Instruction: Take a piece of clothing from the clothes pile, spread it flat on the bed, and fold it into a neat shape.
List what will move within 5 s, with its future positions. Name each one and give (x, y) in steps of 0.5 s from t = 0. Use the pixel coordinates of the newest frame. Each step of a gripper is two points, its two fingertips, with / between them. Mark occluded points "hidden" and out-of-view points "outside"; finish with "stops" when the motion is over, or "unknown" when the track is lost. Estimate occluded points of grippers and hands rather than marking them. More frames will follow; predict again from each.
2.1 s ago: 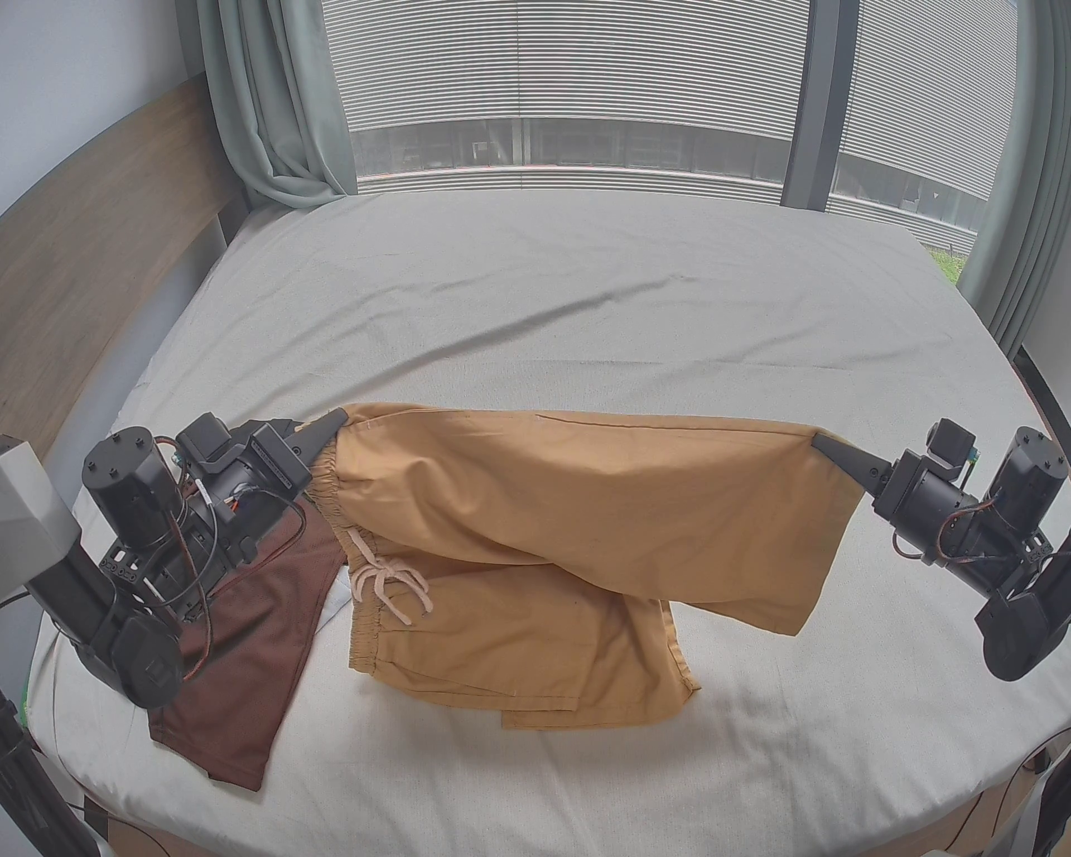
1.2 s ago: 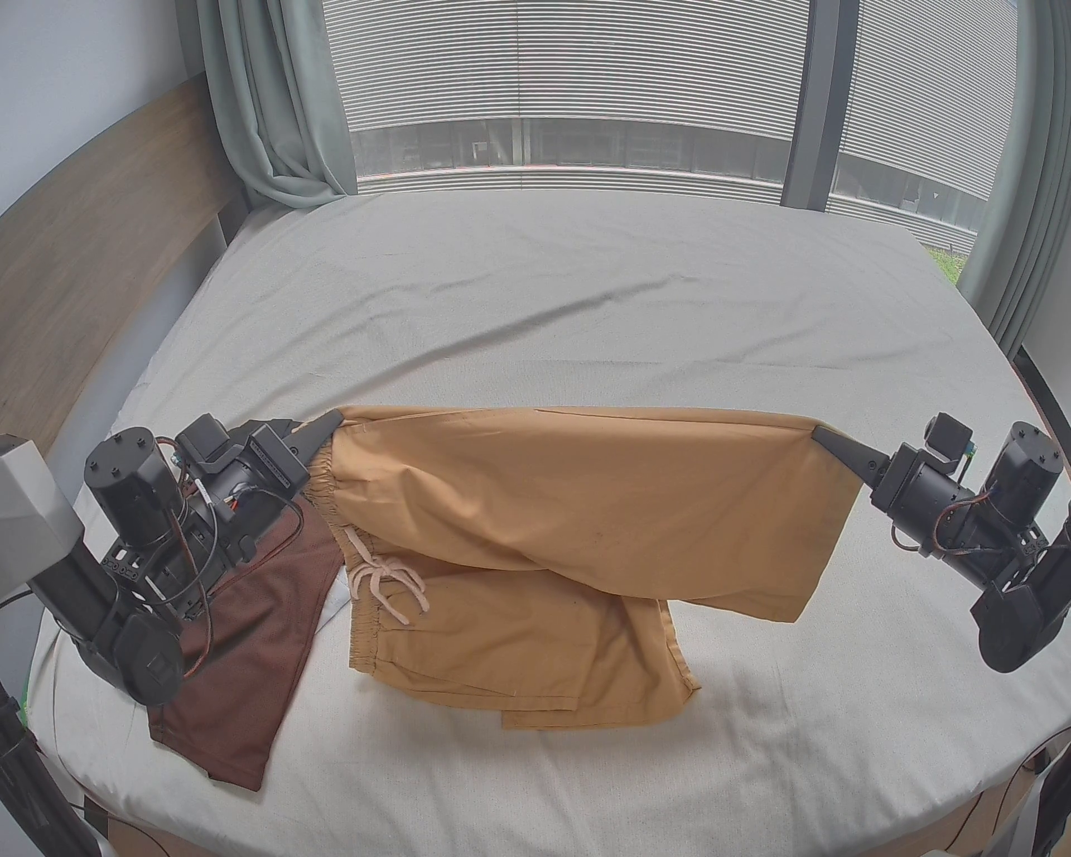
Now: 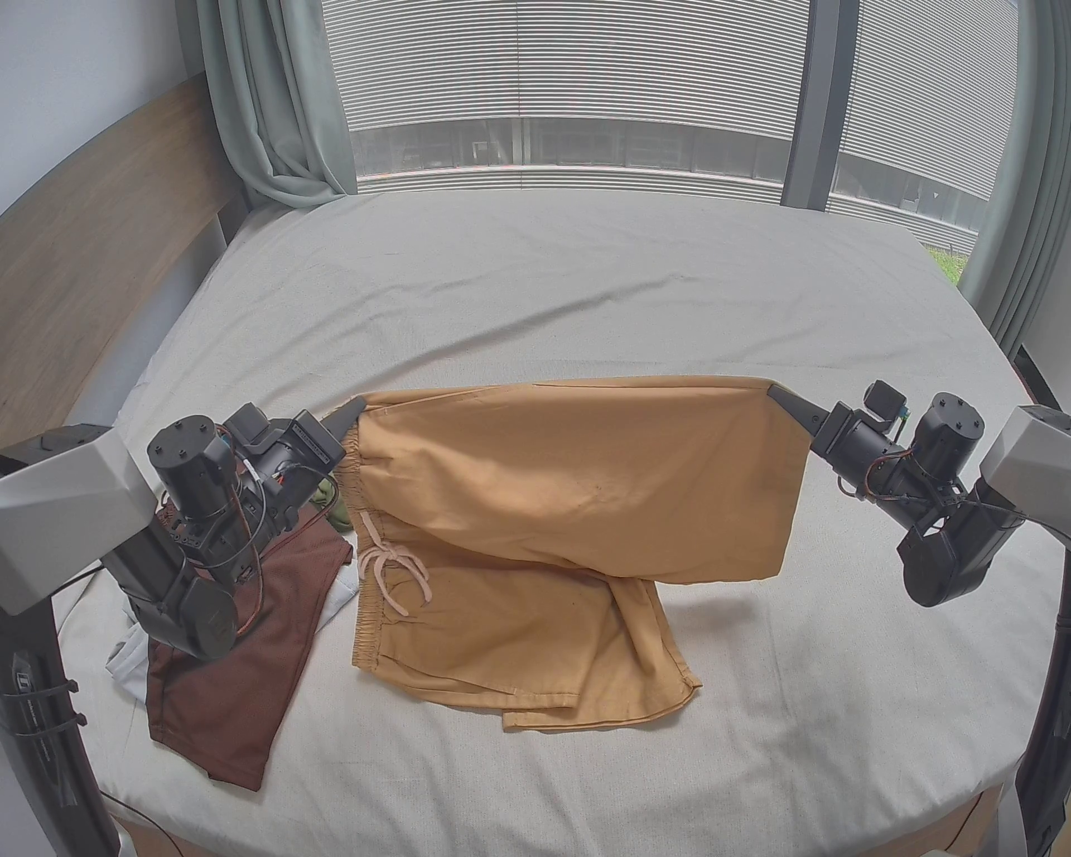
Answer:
tan drawstring shorts: (556, 534) (552, 537) (549, 542) (545, 551) (542, 565) stops
robot's left gripper: (353, 402)/(356, 400) (364, 406)/(366, 404) (371, 406)/(373, 403) (374, 414)/(376, 411) (357, 431)/(390, 394) (351, 495)/(391, 461) (332, 526)/(378, 498) (330, 560)/(382, 547) (332, 572)/(385, 561) stops
robot's right gripper: (776, 387)/(778, 388) (762, 390)/(763, 391) (749, 401)/(750, 402) (749, 405)/(750, 407) (742, 404)/(768, 421) (735, 470)/(769, 480) (742, 521)/(779, 526) (721, 585)/(760, 586) (702, 644)/(746, 644) (685, 671)/(731, 675) (665, 676)/(713, 682)

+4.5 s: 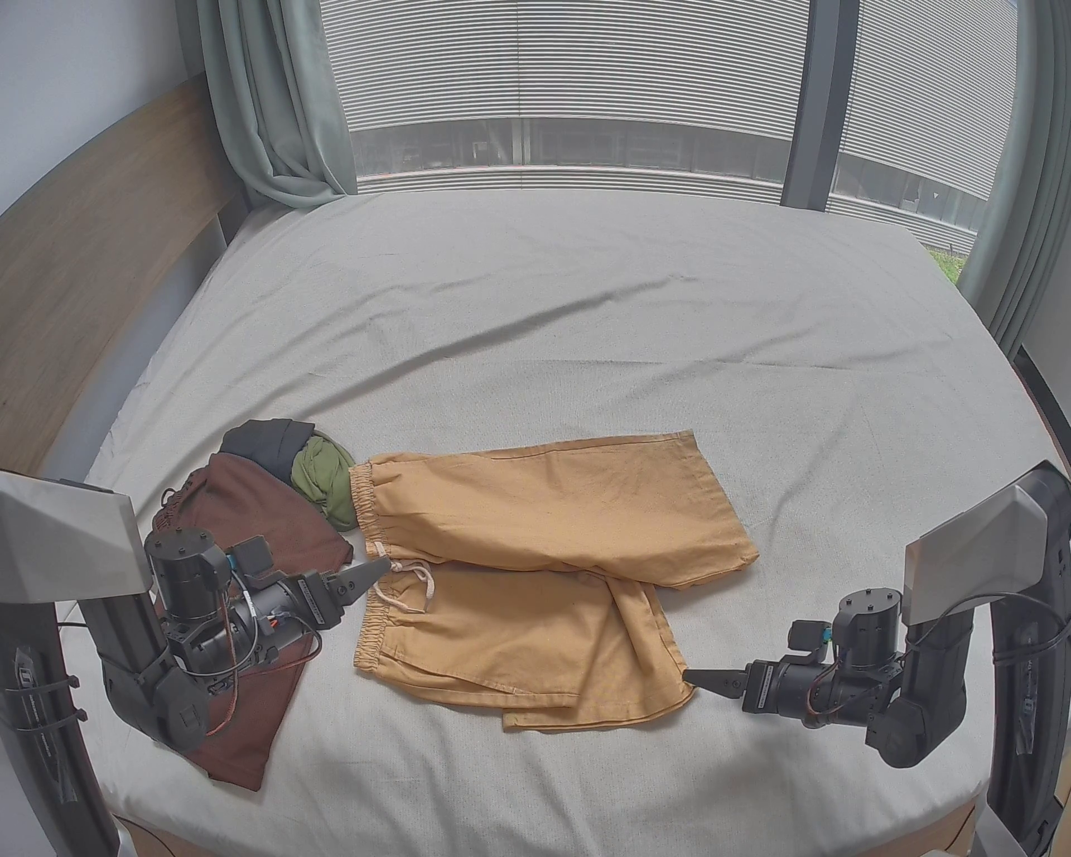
robot's left gripper: (333, 572)/(385, 561) (335, 575)/(388, 563) (336, 574)/(388, 563) (336, 574)/(388, 562) (336, 574)/(388, 562) (337, 575)/(389, 564) (337, 577)/(390, 565) (337, 577)/(389, 566) (337, 577)/(389, 566) (337, 580)/(389, 569) (343, 622)/(394, 612)
robot's right gripper: (685, 671)/(731, 675) (665, 676)/(713, 682) (660, 674)/(704, 681) (682, 679)/(685, 679) (720, 630)/(722, 630) (753, 585)/(755, 586) (765, 557)/(768, 558) (777, 552)/(779, 553) (773, 550)/(778, 553) (748, 577)/(793, 587) (719, 619)/(768, 622)

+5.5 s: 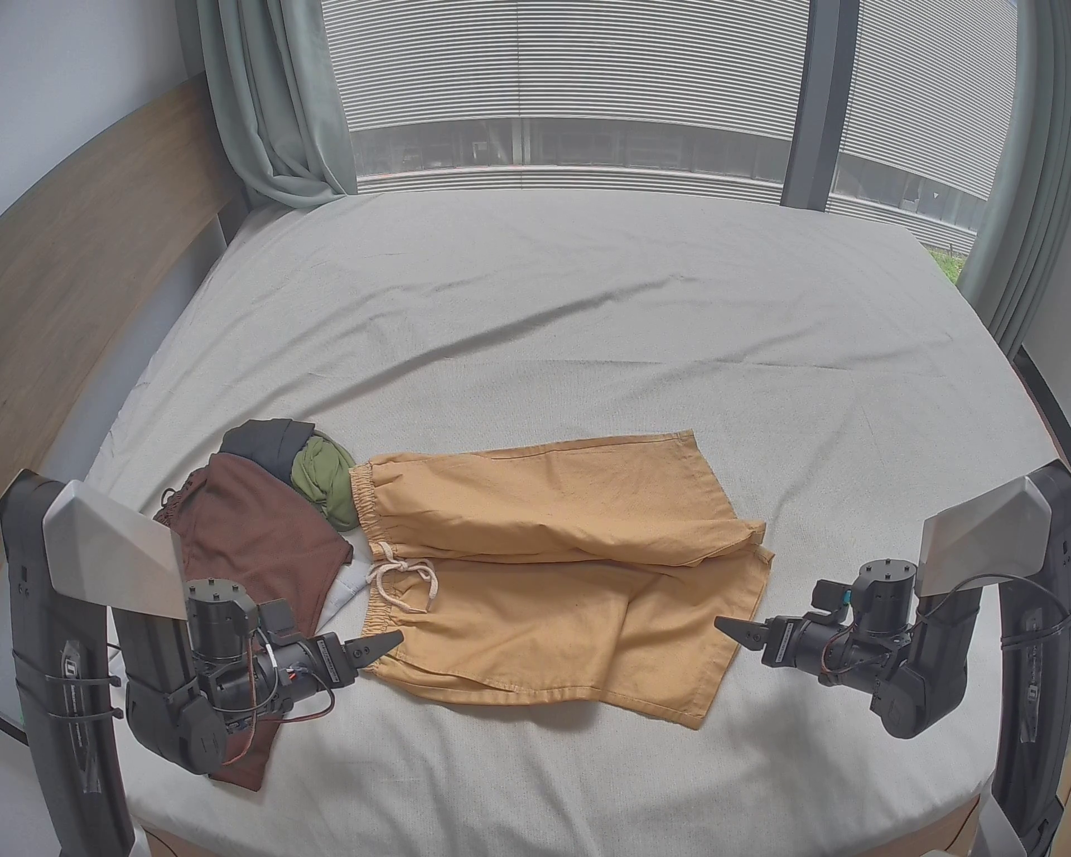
tan drawstring shorts: (557, 572) (557, 572) (557, 572) (557, 572) (557, 572) (557, 573) (557, 574) (558, 575) (559, 579) (558, 597) (556, 606)
robot's left gripper: (348, 647)/(399, 635) (354, 662)/(405, 651) (357, 657)/(406, 645) (381, 652)/(385, 651) (379, 652)/(383, 651) (379, 654)/(383, 652) (379, 655)/(383, 654) (379, 654)/(383, 653) (372, 661)/(376, 661) (347, 691)/(351, 691) (342, 712)/(346, 712)
robot's right gripper: (719, 616)/(768, 619) (719, 616)/(768, 619) (719, 616)/(768, 618) (716, 621)/(765, 623) (686, 673)/(738, 668) (674, 698)/(727, 691) (660, 713)/(714, 704) (686, 708)/(689, 708) (703, 719)/(706, 718) (735, 745)/(737, 744) (743, 746)/(746, 745)

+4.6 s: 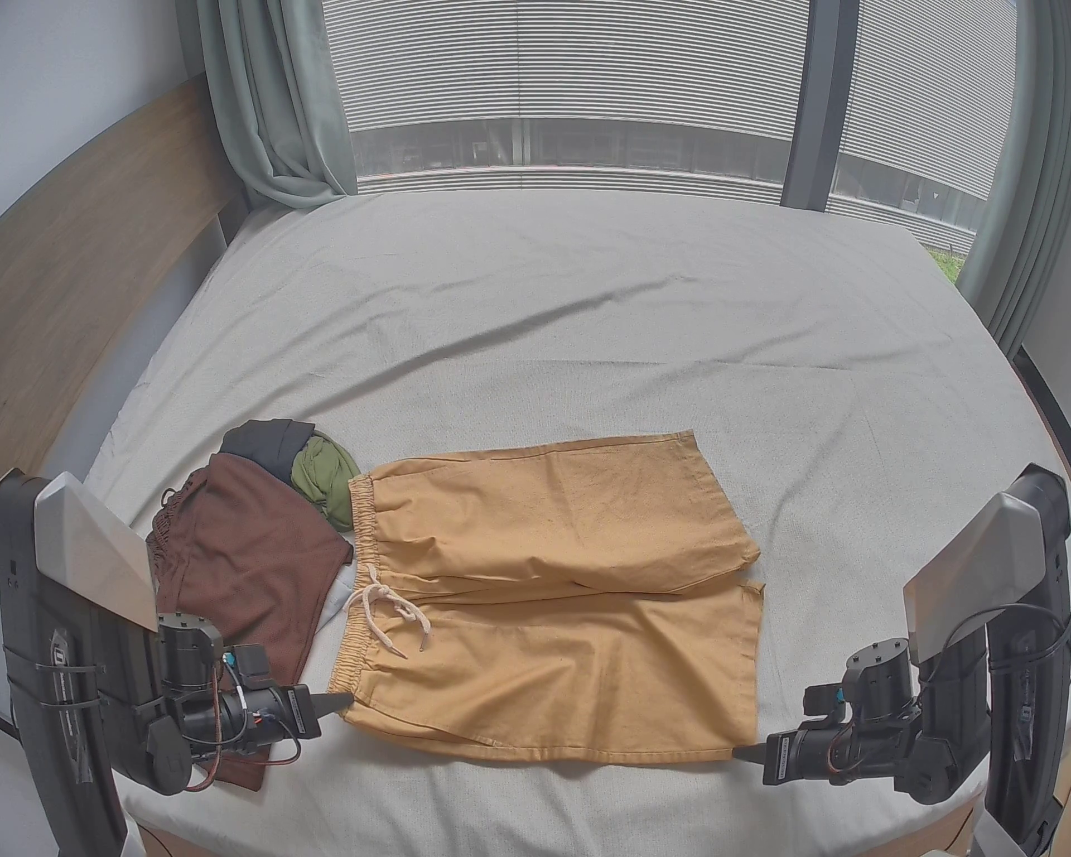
tan drawstring shorts: (557, 601) (556, 608) (554, 610) (555, 604) (557, 595) (556, 585) (556, 567) (556, 544) (558, 535) (567, 531) (570, 528)
robot's left gripper: (345, 698)/(349, 698) (341, 715)/(345, 716) (338, 720)/(342, 721) (341, 667)/(345, 667) (355, 629)/(359, 629) (350, 608)/(354, 607) (342, 584)/(346, 582) (335, 563)/(338, 561) (330, 558)/(334, 556) (325, 542)/(328, 540) (329, 511)/(332, 509)
robot's right gripper: (737, 748)/(740, 748) (743, 743)/(746, 743) (747, 728)/(750, 728) (756, 687)/(759, 687) (759, 666)/(762, 665) (768, 640)/(771, 640) (776, 603)/(779, 603) (792, 540)/(794, 540) (794, 515)/(797, 515) (792, 471)/(794, 472) (772, 436)/(775, 437)

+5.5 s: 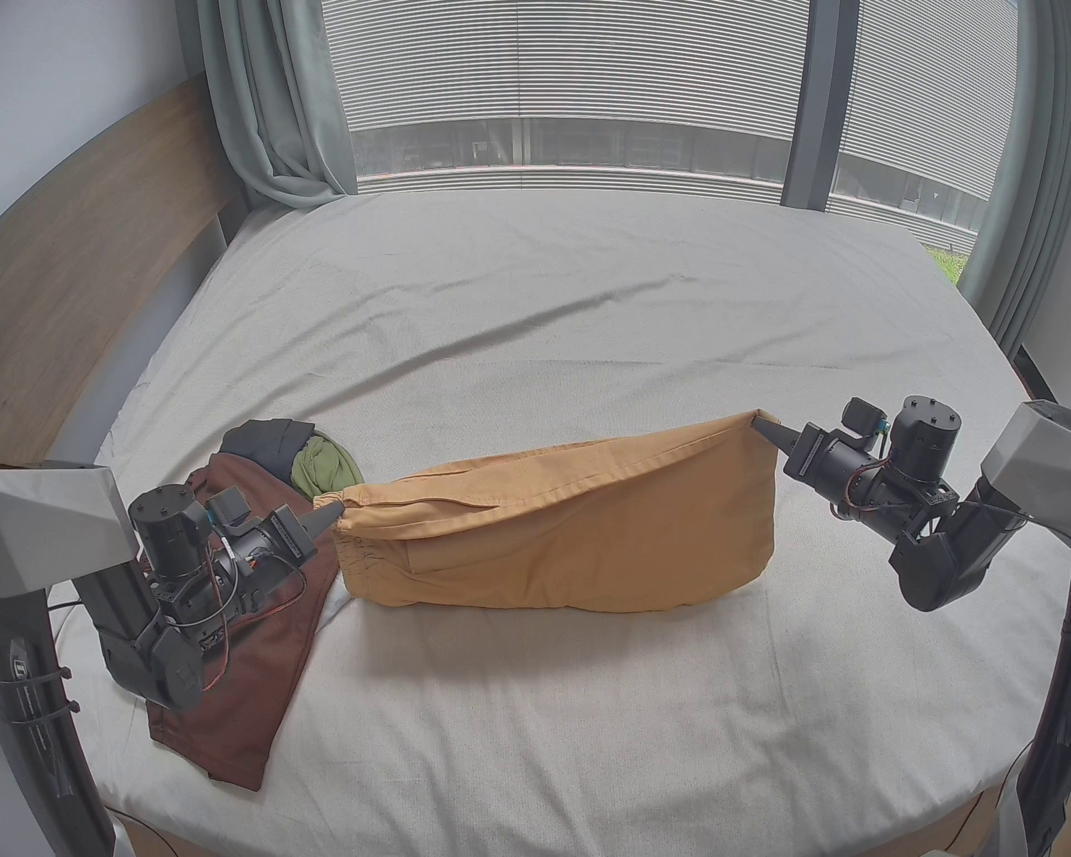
robot's left gripper: (335, 508)/(337, 506) (338, 515)/(341, 512) (342, 511)/(345, 508) (346, 501)/(349, 499) (344, 506)/(347, 504) (326, 508)/(359, 474) (315, 492)/(349, 456) (313, 488)/(366, 477) (302, 508)/(364, 518) (284, 518)/(346, 544) (284, 521)/(346, 547)
robot's right gripper: (757, 418)/(759, 419) (746, 414)/(749, 415) (732, 411)/(734, 413) (723, 429)/(725, 430) (716, 430)/(721, 432) (699, 427)/(739, 443) (714, 450)/(755, 467) (712, 497)/(754, 511) (691, 541)/(735, 552) (671, 579)/(717, 586) (659, 594)/(706, 601)

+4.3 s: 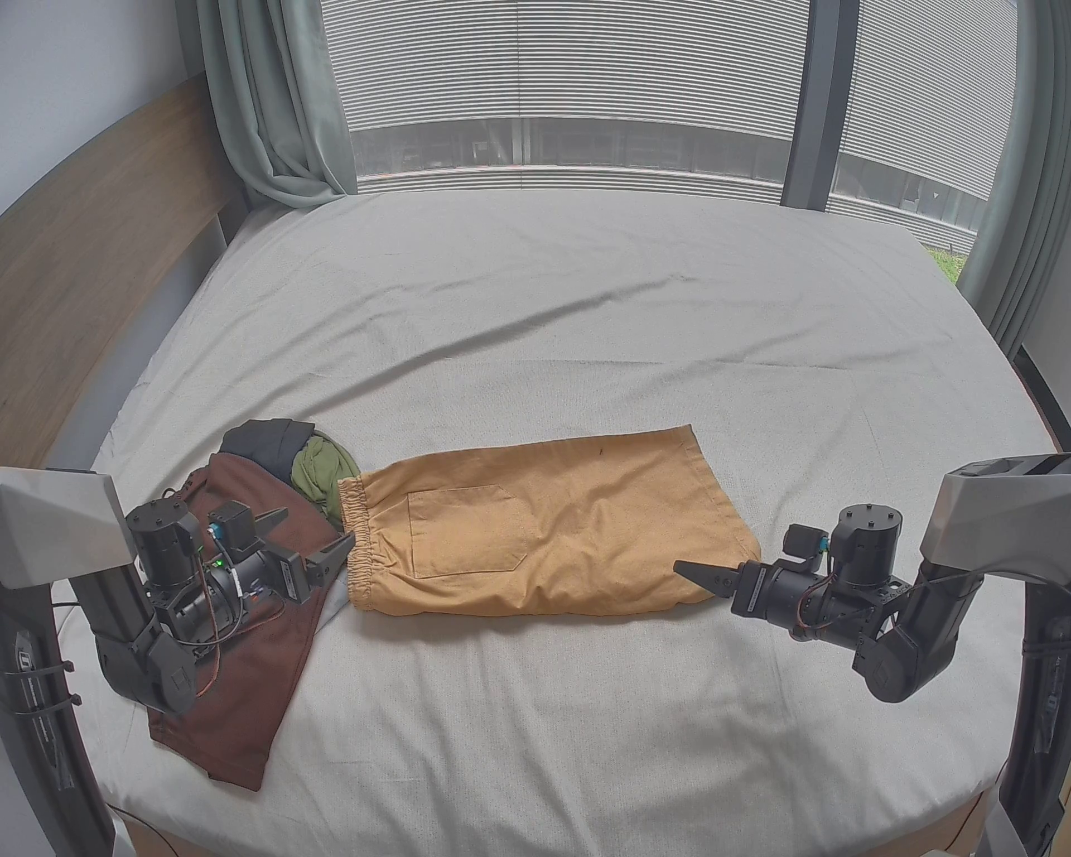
tan drawstring shorts: (552, 527) (552, 527) (552, 527) (552, 527) (552, 527) (552, 527) (556, 531) (572, 551) (592, 580) (598, 590) (601, 595)
robot's left gripper: (287, 512)/(350, 537) (284, 522)/(346, 548) (284, 523)/(346, 548) (287, 526)/(349, 552) (286, 526)/(348, 552) (286, 527)/(348, 553) (296, 533)/(357, 558) (310, 542)/(369, 564) (324, 548)/(379, 570) (344, 562)/(398, 581) (353, 578)/(406, 597)
robot's right gripper: (677, 564)/(723, 572) (664, 593)/(711, 600) (651, 589)/(698, 597) (621, 580)/(665, 595) (614, 570)/(658, 586) (633, 577)/(647, 583) (648, 585)/(650, 586) (667, 612)/(670, 613) (694, 649)/(697, 649) (703, 662)/(706, 661) (692, 671)/(731, 664)

